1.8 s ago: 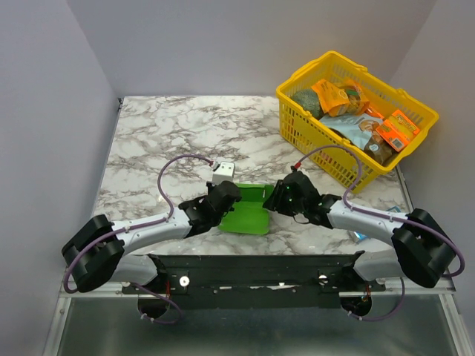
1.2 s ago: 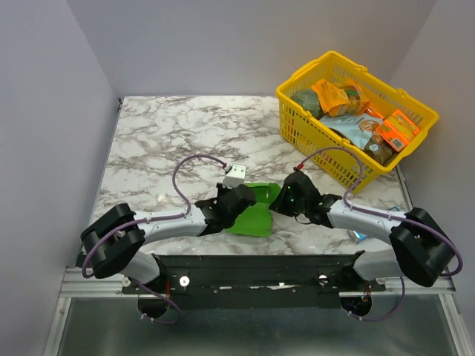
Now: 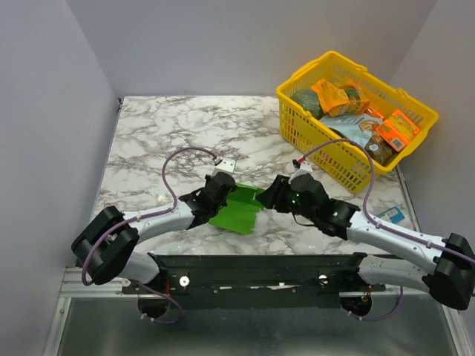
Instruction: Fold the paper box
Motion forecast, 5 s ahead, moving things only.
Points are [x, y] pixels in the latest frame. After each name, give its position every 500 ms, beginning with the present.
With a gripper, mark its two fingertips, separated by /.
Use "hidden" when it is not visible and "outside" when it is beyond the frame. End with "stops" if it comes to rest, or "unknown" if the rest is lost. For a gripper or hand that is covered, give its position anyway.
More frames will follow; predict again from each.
green paper box: [237, 208] [236, 208] [238, 208] [237, 212] [234, 207] [231, 208] [231, 210] [230, 211] [231, 210] [241, 212] [250, 209]
robot's left gripper: [219, 189]/[219, 189] [220, 190]/[220, 190] [221, 191]/[221, 191] [224, 195]/[224, 195] [219, 191]/[219, 191] [219, 189]/[219, 189] [221, 190]/[221, 190] [222, 191]/[222, 191] [221, 191]/[221, 191] [223, 198]/[223, 198] [228, 203]/[228, 203]
robot's right gripper: [258, 196]/[268, 197] [279, 189]/[285, 191] [259, 201]/[263, 203] [258, 201]/[265, 204] [260, 200]/[266, 203] [264, 202]/[267, 200] [260, 206]/[263, 203] [257, 208]/[259, 205] [254, 205]/[256, 203] [256, 200]/[260, 198] [259, 194]/[265, 191]

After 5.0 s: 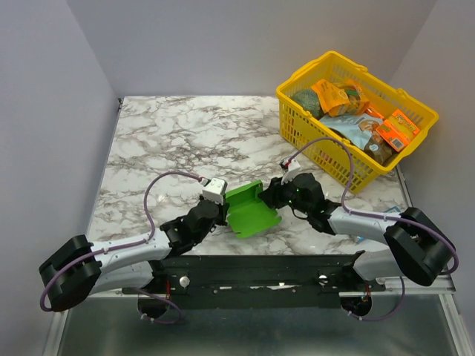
green paper box: [251, 209] [252, 209] [252, 209] [252, 209] [248, 209] [245, 211] [244, 215] [241, 216] [237, 218] [236, 218] [241, 214]
robot's left gripper: [228, 203]/[228, 203] [229, 207]/[229, 207] [229, 208]/[229, 208] [229, 205]/[229, 205] [224, 197]/[224, 197] [226, 192]/[226, 192] [223, 199]/[223, 199] stops
robot's right gripper: [259, 193]/[265, 191] [256, 193]/[263, 189] [255, 192]/[259, 189] [257, 191]/[260, 189] [257, 194]/[260, 193] [260, 198]/[264, 197] [249, 197]/[267, 190] [265, 206]/[275, 202] [256, 212]/[261, 207] [253, 207]/[257, 204] [252, 200]/[255, 198]

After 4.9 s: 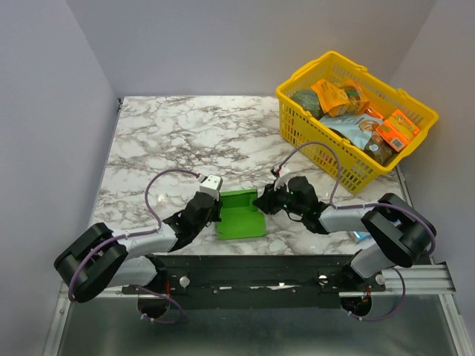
green paper box: [240, 214] [242, 211] [244, 207] [248, 203] [253, 201] [255, 196] [255, 196] [254, 196] [253, 196] [252, 196] [248, 193]
robot's left gripper: [221, 202]/[221, 202] [222, 200]/[222, 200] [224, 199]/[224, 199] [224, 193]/[224, 193] [232, 190]/[232, 190] [221, 191]/[233, 192] [213, 193]/[226, 194] [227, 188]/[234, 190] [231, 186]/[234, 188] [231, 185]/[234, 186] [229, 181]/[232, 181]
robot's right gripper: [253, 202]/[256, 200] [252, 195]/[256, 194] [255, 190]/[257, 190] [261, 187]/[262, 187] [273, 185]/[273, 185] [276, 185]/[276, 185] [274, 184]/[274, 184] [268, 184]/[268, 184] stops

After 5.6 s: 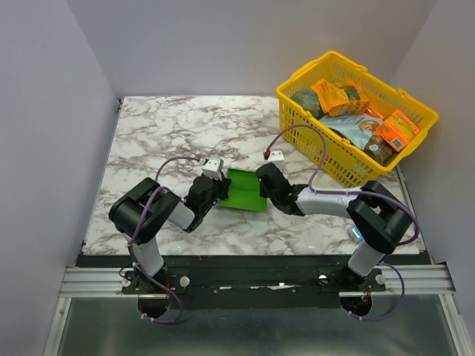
green paper box: [244, 190] [247, 191] [251, 194] [255, 195] [249, 200] [250, 209] [253, 208] [253, 208] [253, 208] [253, 207] [258, 206]
robot's left gripper: [228, 178]/[228, 178] [230, 178]/[230, 178] [232, 182]/[232, 182] [232, 185]/[232, 185] [229, 187]/[229, 187] [239, 195]/[242, 197] [237, 182]/[251, 192] [209, 163]/[231, 169] [198, 222]/[214, 219] [228, 202]/[242, 200] [226, 159]/[241, 161]
robot's right gripper: [263, 184]/[263, 184] [268, 185]/[268, 185] [270, 187]/[270, 187] [271, 187]/[271, 187] [270, 191]/[286, 191] [272, 207]/[289, 205] [267, 205]/[283, 202] [268, 202]/[282, 200] [279, 196]/[289, 197] [272, 214]/[278, 214] [270, 210]/[285, 209]

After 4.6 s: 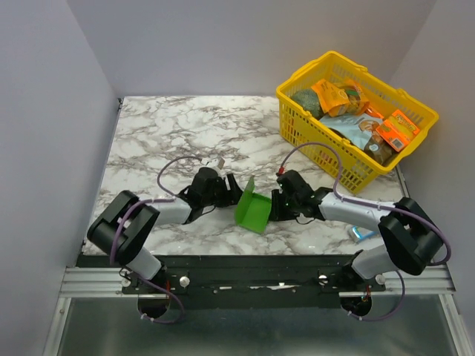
robot's left gripper: [232, 196]/[246, 195] [223, 158]/[238, 162] [222, 191]/[235, 200] [229, 205]/[238, 212] [232, 203]/[237, 207] [229, 205]/[233, 207] [232, 210]/[232, 210] [231, 209]/[231, 209] [231, 197]/[231, 197] [234, 194]/[234, 194] [238, 194]/[238, 194]
robot's right gripper: [270, 218]/[275, 218] [273, 205]/[288, 204] [269, 181]/[281, 175] [262, 185]/[271, 177] [265, 186]/[269, 182] [266, 188]/[268, 187] [265, 189]/[266, 188] [265, 193]/[265, 193] [267, 196]/[267, 196] [269, 193]/[269, 193] [271, 191]/[271, 191]

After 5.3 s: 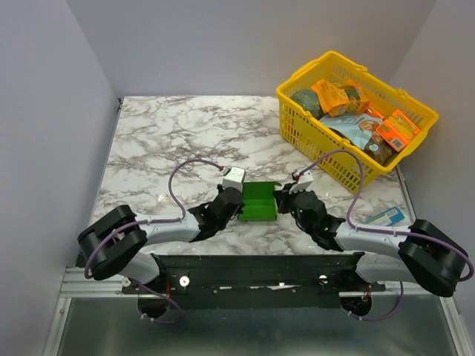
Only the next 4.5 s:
green paper box: [258, 201] [258, 200] [258, 194] [257, 194] [260, 199] [262, 204] [262, 204] [265, 209] [272, 222] [271, 229]
robot's left gripper: [240, 194]/[240, 194] [239, 192]/[239, 192] [239, 185]/[239, 185] [239, 186]/[239, 186] [241, 191]/[241, 191] [242, 198]/[242, 198] [245, 205]/[245, 205] [247, 207]/[247, 207] [242, 208]/[261, 223] [240, 217]/[258, 234]
robot's right gripper: [272, 192]/[272, 192] [271, 188]/[271, 188] [270, 184]/[270, 184] [270, 186]/[270, 186] [272, 192]/[272, 192] [273, 201]/[275, 201] [280, 201]/[288, 200] [261, 201]/[265, 200] [259, 206]/[263, 205] [263, 207]/[266, 207]

